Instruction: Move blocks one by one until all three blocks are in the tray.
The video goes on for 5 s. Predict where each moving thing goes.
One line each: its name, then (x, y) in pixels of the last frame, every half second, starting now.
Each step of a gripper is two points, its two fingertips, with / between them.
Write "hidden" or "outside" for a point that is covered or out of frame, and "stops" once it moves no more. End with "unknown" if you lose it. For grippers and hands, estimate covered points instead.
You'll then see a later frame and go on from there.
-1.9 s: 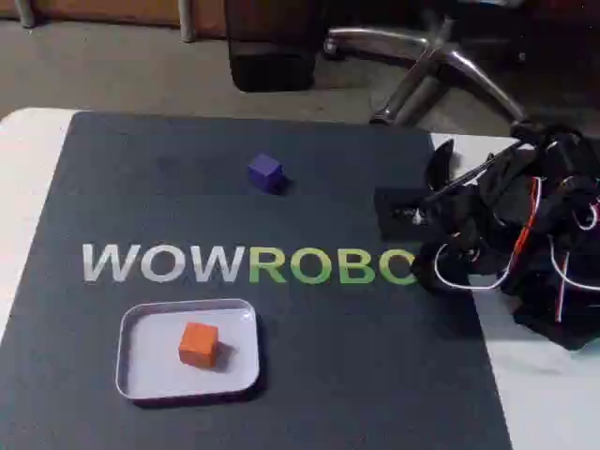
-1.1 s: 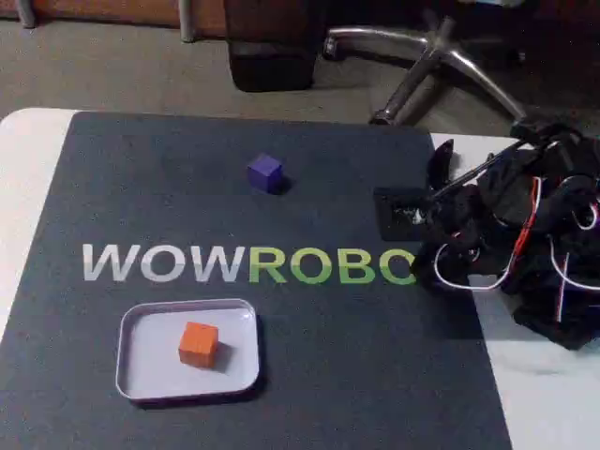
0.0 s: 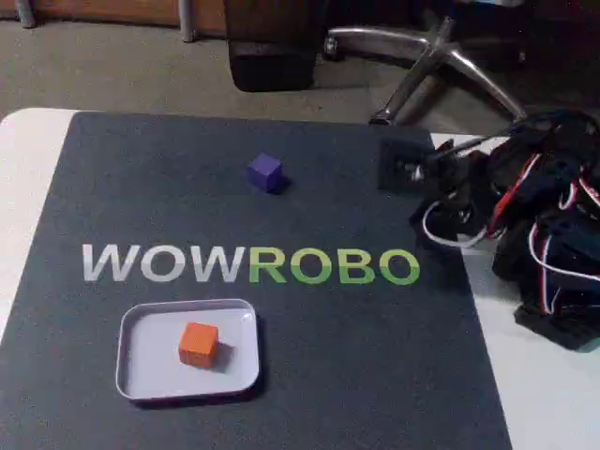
gripper: (414, 227)/(414, 227) (392, 192)/(392, 192) (364, 155)/(364, 155) (297, 157)/(296, 158) (279, 145)/(266, 156) (291, 132)/(271, 157) (279, 155)/(254, 182) (281, 142)/(251, 167) (236, 152)/(205, 177) (275, 130)/(247, 156) (275, 145)/(250, 174)

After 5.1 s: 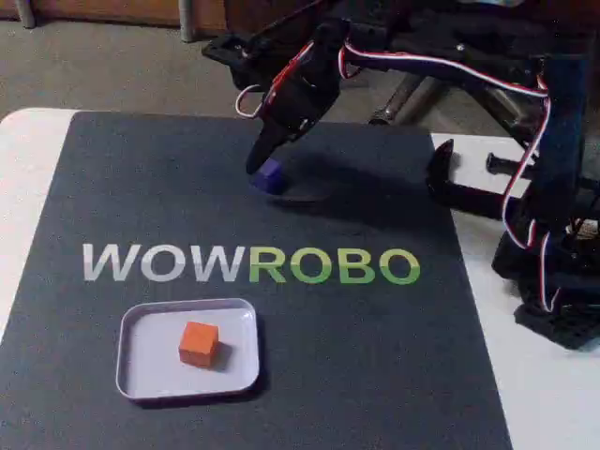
purple cube: (265, 173) (265, 173) (265, 171) (225, 181) (290, 224) (251, 263) (232, 300) (222, 329) stops
orange cube: (199, 345) (199, 345) (199, 345) (199, 345) (199, 345) (199, 345) (195, 350) (192, 355) stops
gripper: (274, 144)/(250, 173) (277, 153)/(256, 180) (272, 159)/(262, 172) (220, 160)/(211, 176) (288, 210)/(295, 234) (261, 254)/(268, 278) (214, 265)/(219, 289) (211, 264)/(223, 321) (237, 226)/(244, 273) (371, 236)/(371, 236) (407, 281)/(407, 281)

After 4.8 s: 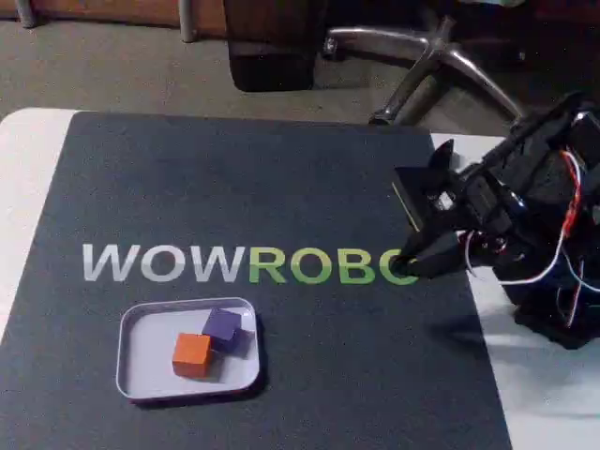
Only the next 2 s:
gripper: (396, 271)/(396, 271) (404, 278)/(404, 278) (410, 277)/(410, 277) (413, 271)/(413, 271) (413, 271)/(413, 271)

